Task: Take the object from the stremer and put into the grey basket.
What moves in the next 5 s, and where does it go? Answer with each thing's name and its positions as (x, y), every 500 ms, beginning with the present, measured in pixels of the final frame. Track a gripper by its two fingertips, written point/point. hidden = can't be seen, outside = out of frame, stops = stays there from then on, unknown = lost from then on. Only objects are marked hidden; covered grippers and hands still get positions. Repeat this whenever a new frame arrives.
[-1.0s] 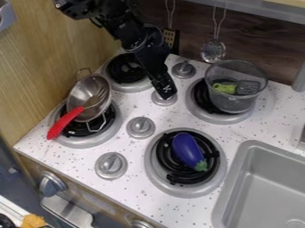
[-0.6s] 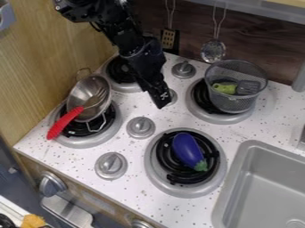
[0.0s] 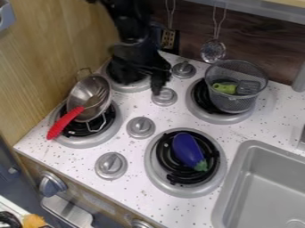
red-handled fork: (76, 113) (76, 113) (76, 113) (76, 113) (75, 114) (74, 115) (73, 113) (73, 115) (71, 115) (71, 105) (76, 92)
black robot gripper: (156, 94)/(122, 84) (115, 98)/(88, 87) (81, 103)/(57, 91) (75, 114)/(54, 102) (72, 124)/(52, 111) (73, 129)/(54, 117) (72, 127)/(60, 118) (72, 129)/(63, 120) (72, 129)/(62, 120) (74, 116)/(64, 109) (77, 101)/(68, 95)

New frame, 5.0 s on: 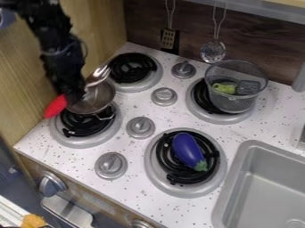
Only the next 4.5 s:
red-handled fork: (76, 92) (112, 80) (152, 82) (187, 79) (206, 78) (219, 78) (224, 79) (226, 82) (227, 85) (228, 88)
black robot gripper: (77, 101)/(68, 95) (114, 89)/(105, 83) (151, 94)/(142, 88) (186, 91)/(177, 84) (205, 88)/(197, 81) (220, 89)/(208, 82) (229, 89)/(206, 83) (234, 90)/(208, 86) (229, 89)/(201, 81) (225, 87)/(194, 77)

